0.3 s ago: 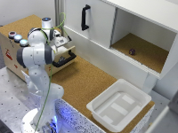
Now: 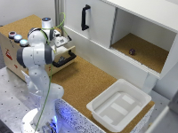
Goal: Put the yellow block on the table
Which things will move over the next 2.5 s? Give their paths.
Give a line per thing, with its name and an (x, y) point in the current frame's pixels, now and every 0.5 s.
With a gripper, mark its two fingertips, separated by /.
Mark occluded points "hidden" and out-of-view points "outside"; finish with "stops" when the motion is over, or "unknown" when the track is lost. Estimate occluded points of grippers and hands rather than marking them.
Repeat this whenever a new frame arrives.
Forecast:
yellow block: (53, 51) (55, 49) (57, 47) (64, 46) (73, 50) (83, 61)
gripper: (56, 48)/(49, 51) (55, 48)/(51, 49) (60, 45)/(57, 46) (65, 43)/(62, 45) (75, 45)/(72, 47) (87, 59)/(83, 59)

